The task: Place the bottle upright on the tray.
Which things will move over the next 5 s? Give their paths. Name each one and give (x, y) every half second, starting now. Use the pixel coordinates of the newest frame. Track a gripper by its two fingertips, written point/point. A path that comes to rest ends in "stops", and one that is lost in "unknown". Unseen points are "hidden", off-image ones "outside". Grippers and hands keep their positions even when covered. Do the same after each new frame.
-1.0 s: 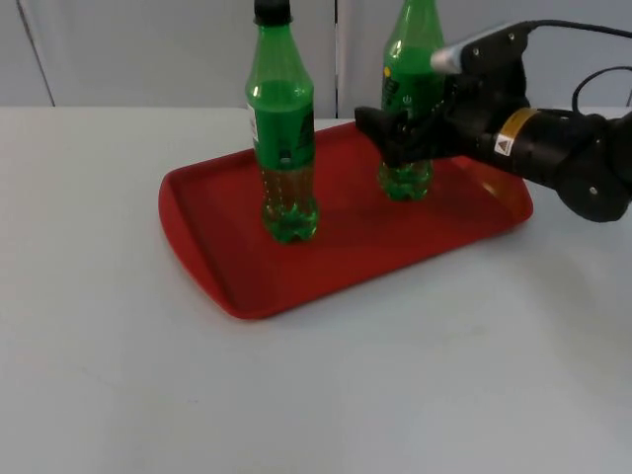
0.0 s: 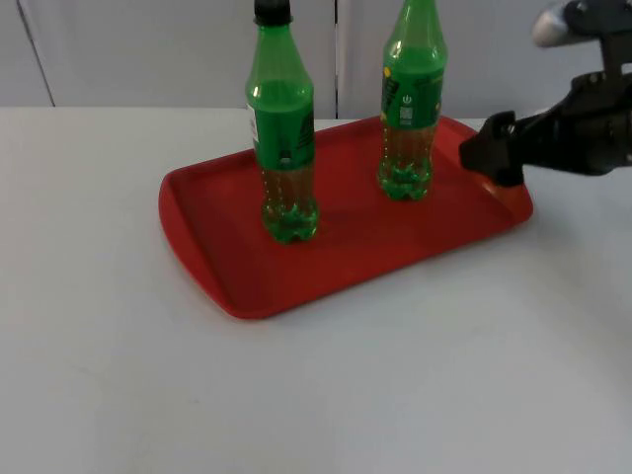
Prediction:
robot's right gripper: (484, 149)/(558, 135) (484, 115)/(569, 96) (473, 167)/(564, 134) (560, 180)/outside outside outside stops

